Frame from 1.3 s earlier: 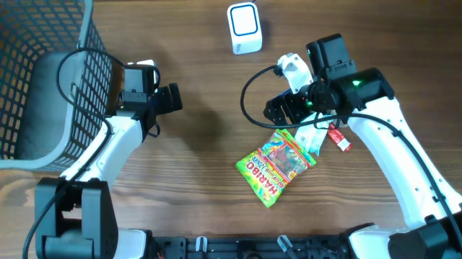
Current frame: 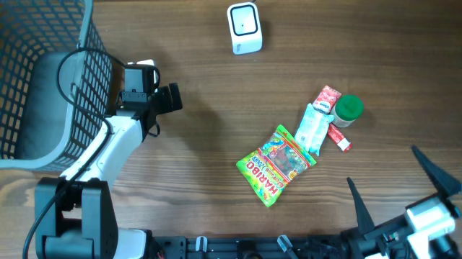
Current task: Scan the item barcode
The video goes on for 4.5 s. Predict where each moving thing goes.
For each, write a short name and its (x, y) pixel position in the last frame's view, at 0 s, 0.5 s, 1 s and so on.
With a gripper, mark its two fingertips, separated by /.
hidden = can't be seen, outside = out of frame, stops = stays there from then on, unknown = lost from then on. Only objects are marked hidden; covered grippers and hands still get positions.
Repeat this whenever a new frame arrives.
left gripper: (128, 83)/(175, 83) (128, 83)/(175, 83) (128, 83)/(175, 83) (117, 82)/(166, 82) (88, 79)/(142, 78) (53, 155)/(115, 155) (67, 144)/(130, 157) (122, 125)/(169, 137) (128, 133)/(170, 137) (123, 133)/(167, 137)
right gripper: (348, 178)/(413, 147) (327, 140)/(381, 124) (316, 137)/(359, 127) stops

